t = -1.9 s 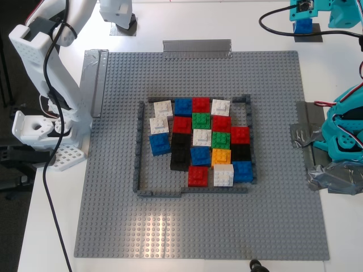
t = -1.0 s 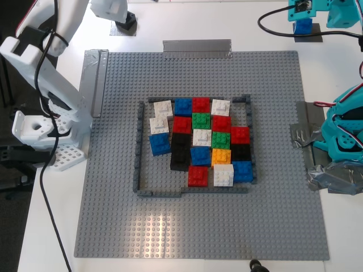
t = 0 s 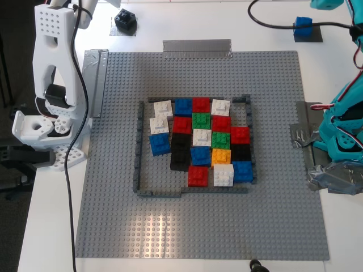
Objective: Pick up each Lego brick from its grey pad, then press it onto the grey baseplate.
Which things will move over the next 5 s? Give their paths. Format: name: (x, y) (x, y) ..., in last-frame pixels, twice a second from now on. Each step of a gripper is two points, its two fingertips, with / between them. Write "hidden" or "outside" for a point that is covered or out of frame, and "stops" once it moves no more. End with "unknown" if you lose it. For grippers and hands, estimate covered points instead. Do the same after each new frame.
black Lego brick: (125, 20) (125, 20) (125, 20) (126, 21) (126, 20) (127, 15) (128, 9) (128, 6) (130, 19) (141, 50) hidden
blue Lego brick: (303, 27) (303, 27) (303, 27) (303, 27) (303, 27) (303, 27) (303, 27) (303, 27) (304, 29) (304, 33) (297, 44)
robot's left gripper: (311, 2)/(311, 2) outside (312, 18)/(313, 6) (309, 20)/(309, 8) (307, 24)/(307, 13) (305, 25)/(305, 14) (305, 25)/(305, 17) (305, 25)/(305, 17) (305, 24)/(305, 20) (309, 26)/(308, 22) (301, 40)/(298, 37)
robot's right gripper: (119, 7)/(119, 7) (119, 9)/outside (123, 20)/(131, 8) (124, 21)/(131, 10) (124, 21)/(130, 12) (124, 20)/(126, 16) (124, 19)/(126, 15) (128, 7)/(130, 2) (127, 14)/(130, 8) (139, 60)/(144, 56) (140, 122)/(147, 120)

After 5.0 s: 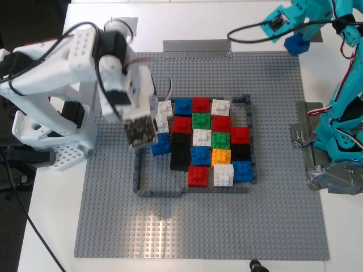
black Lego brick: hidden (159, 184) (176, 185) (179, 181) (179, 178) (180, 177) (181, 173) stops
blue Lego brick: (297, 44) (282, 65) hidden hidden (260, 104) hidden hidden hidden hidden hidden hidden
robot's left gripper: (301, 40)/(298, 37) (289, 56)/(284, 54) (278, 71)/(272, 70) (271, 94)/(265, 94) (264, 100)/(259, 100) (258, 100)/(253, 100) (253, 99)/(248, 99) (252, 98)/(246, 98) (249, 99)/(243, 99) (246, 105)/(241, 104) (240, 100)/(235, 100)
robot's right gripper: (140, 122)/(147, 120) (151, 181)/(158, 180) (168, 183)/(174, 183) (174, 177)/(180, 177) (169, 176)/(175, 176) (167, 179)/(173, 179) (174, 172)/(180, 172) (176, 173)/(195, 173) (171, 163)/(194, 164) (157, 130)/(160, 130) (145, 88)/(145, 87)

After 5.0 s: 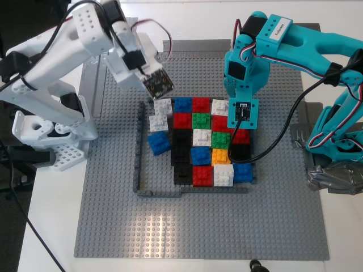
robot's right gripper: (145, 88)/(145, 87) (124, 50)/(125, 49) (128, 41)/(128, 41) (132, 26)/(132, 26) (119, 19)/(119, 19) (116, 23)/(116, 23) (113, 22)/(113, 22) (113, 23)/(113, 22) (113, 22)/(114, 22) (119, 23)/(119, 23) (121, 19)/(121, 18)

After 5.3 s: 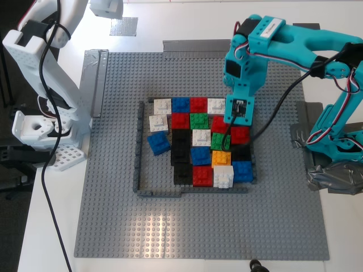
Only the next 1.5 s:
robot's left gripper: (241, 99)/(240, 99) (241, 98)/(241, 98) (247, 54)/(247, 54) (306, 10)/(306, 10)

